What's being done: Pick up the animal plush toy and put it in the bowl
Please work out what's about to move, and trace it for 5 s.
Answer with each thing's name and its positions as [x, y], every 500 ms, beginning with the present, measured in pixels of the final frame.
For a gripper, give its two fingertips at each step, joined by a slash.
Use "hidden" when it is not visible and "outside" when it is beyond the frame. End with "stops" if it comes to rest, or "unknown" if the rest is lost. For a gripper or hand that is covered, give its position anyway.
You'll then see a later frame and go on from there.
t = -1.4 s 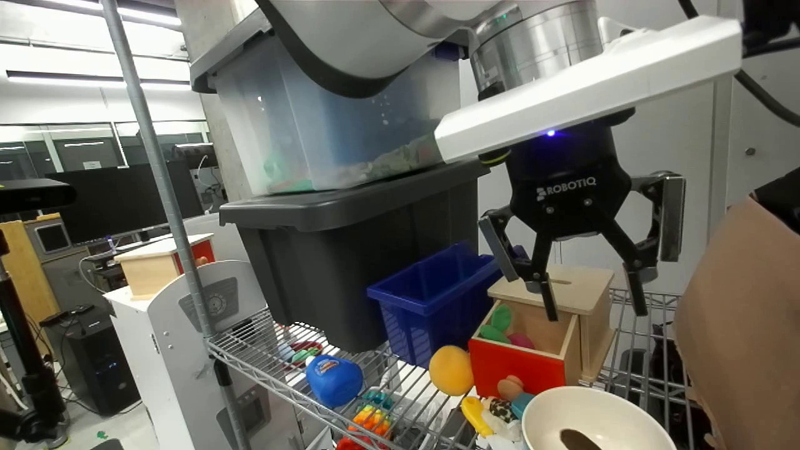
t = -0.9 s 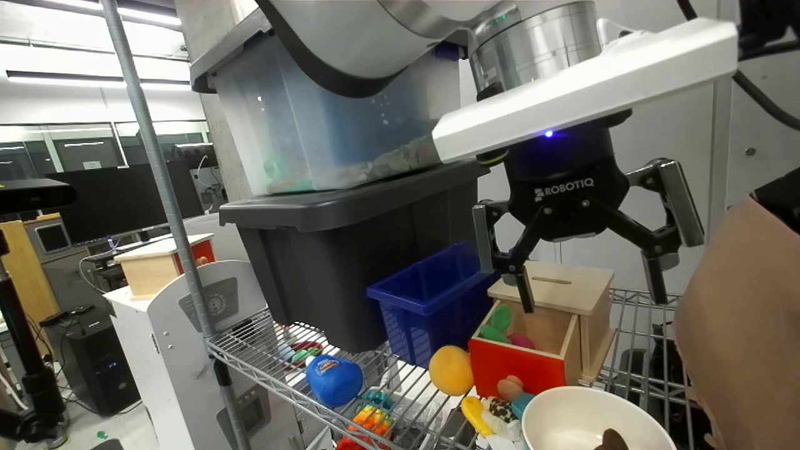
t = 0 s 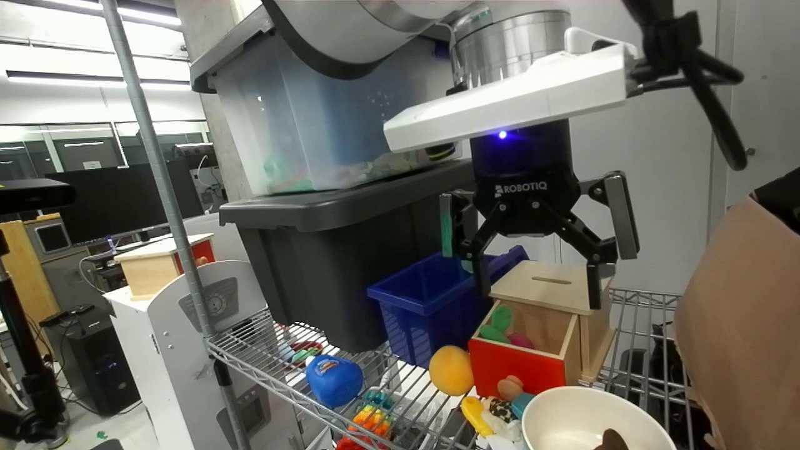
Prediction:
gripper: [595, 306]/[491, 298] [527, 272]/[443, 268] [489, 256]/[416, 255] [479, 251]/[407, 251] [487, 251]/[414, 251] [496, 247]/[419, 246] [479, 252]/[404, 250] [439, 253]/[370, 250] [395, 257]/[335, 253] [350, 253]/[299, 252] [301, 250]/[259, 250]

